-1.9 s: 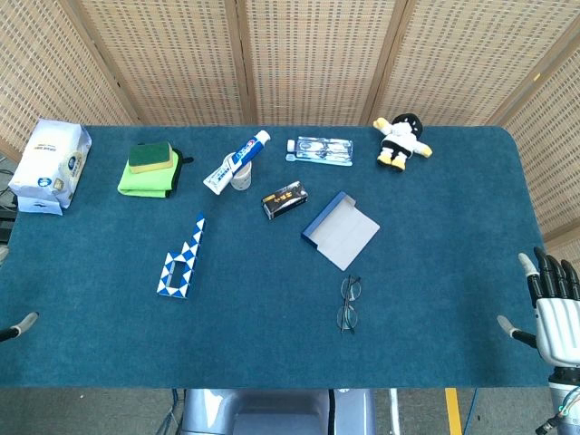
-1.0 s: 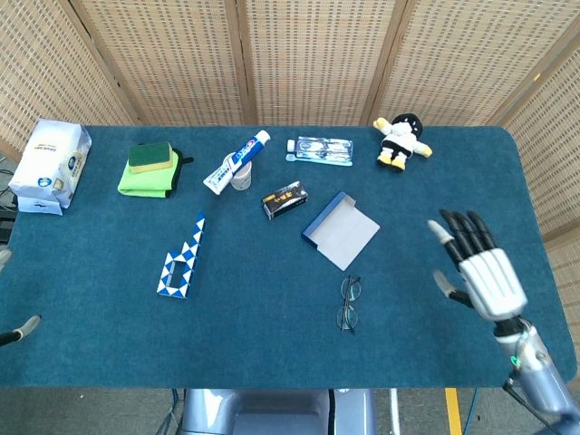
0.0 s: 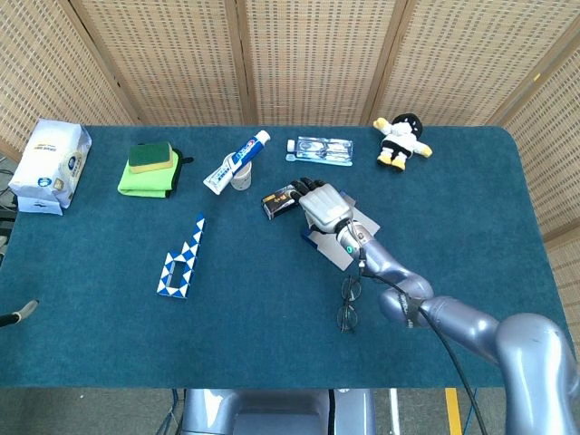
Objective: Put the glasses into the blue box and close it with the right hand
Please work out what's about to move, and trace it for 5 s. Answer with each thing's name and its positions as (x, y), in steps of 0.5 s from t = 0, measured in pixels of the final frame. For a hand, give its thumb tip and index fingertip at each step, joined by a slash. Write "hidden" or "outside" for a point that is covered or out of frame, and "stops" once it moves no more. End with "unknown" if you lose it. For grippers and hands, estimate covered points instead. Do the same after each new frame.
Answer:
blue box with grey lining: (341, 230) (341, 230) (341, 230) (360, 252) (364, 257) stops
left robot hand: (36, 302)/(5, 237) (37, 303)/(5, 237) (37, 303)/(5, 237) (39, 303)/(7, 239) (41, 304)/(11, 239) (44, 305)/(17, 240) (46, 306)/(19, 242) (45, 307)/(18, 243) (46, 308)/(19, 243) stops
right robot hand: (311, 227)/(293, 194) (314, 221)/(303, 196) (325, 218)/(315, 200) (350, 225)/(343, 205) (362, 223)/(350, 198) (359, 253)/(337, 224) (340, 296)/(313, 278) (333, 312)/(305, 302) (338, 314)/(314, 304) (343, 314)/(322, 305) (344, 311)/(327, 303)

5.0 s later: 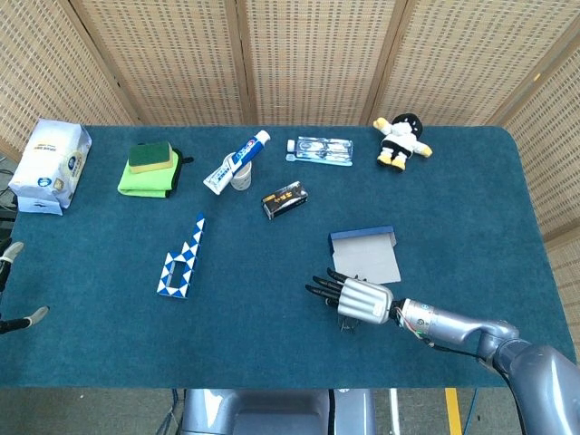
black wire-frame glasses: (350, 304) (353, 304) (353, 304) (355, 304) (357, 305) (360, 301) (359, 277) (361, 261) (368, 256) (374, 250) (375, 249)
right robot hand: (344, 311)/(327, 303) (347, 310)/(333, 303) (350, 309)/(340, 303) (352, 307)/(344, 302) (353, 307)/(347, 302) (356, 303)/(348, 297) (362, 282)/(347, 265) (367, 269)/(348, 244) (374, 264)/(357, 240) (379, 259)/(364, 236) (380, 258)/(362, 231)

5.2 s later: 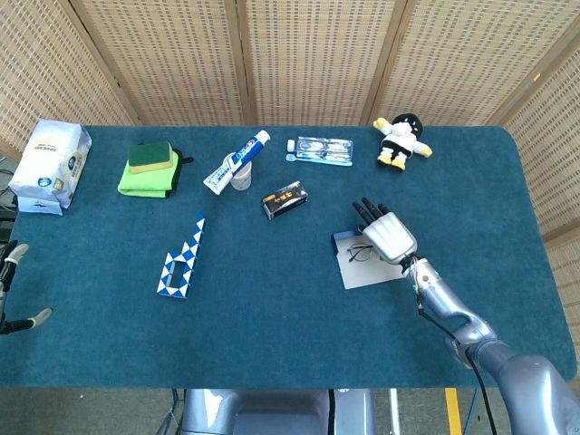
blue box with grey lining: (369, 256) (369, 256) (369, 256) (368, 256) (368, 254) (366, 249) (364, 241) (365, 241) (366, 246) (366, 260) (374, 272)
black wire-frame glasses: (374, 250) (374, 250) (374, 250) (374, 250) (374, 250) (372, 245) (371, 239) (371, 239) (370, 243) (370, 255) (377, 269)
right robot hand: (380, 258)/(360, 229) (377, 259)/(358, 227) (375, 282)/(355, 257) (373, 287)/(352, 264) (372, 286)/(352, 262) (371, 279)/(353, 256) (368, 268)/(354, 248) (370, 263)/(358, 244) (374, 262)/(365, 247) (377, 273)/(369, 263) (382, 286)/(374, 276)

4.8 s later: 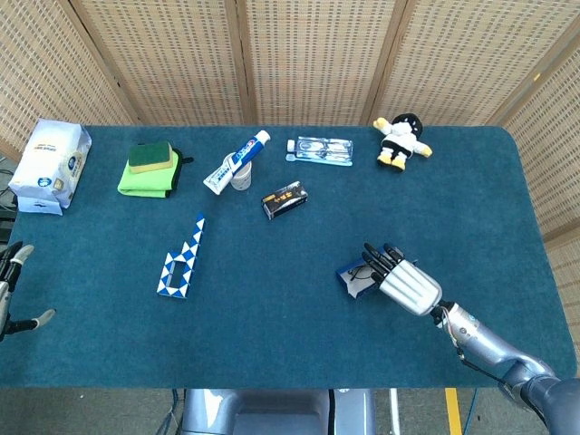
blue box with grey lining: (370, 271) (380, 275) (388, 278) (385, 279) (378, 278) (375, 277) (375, 277) (375, 277) (370, 275) stops
black wire-frame glasses: (373, 266) (382, 272) (388, 277) (390, 280) hidden hidden hidden hidden hidden hidden hidden
right robot hand: (381, 284)/(372, 275) (385, 289)/(375, 278) (391, 291)/(380, 280) (389, 289)/(378, 279) (377, 288)/(361, 271) (374, 290)/(341, 260) (386, 295)/(348, 266) (383, 295)/(343, 267) (374, 292)/(347, 271) (385, 296)/(345, 262) (408, 295)/(378, 246)

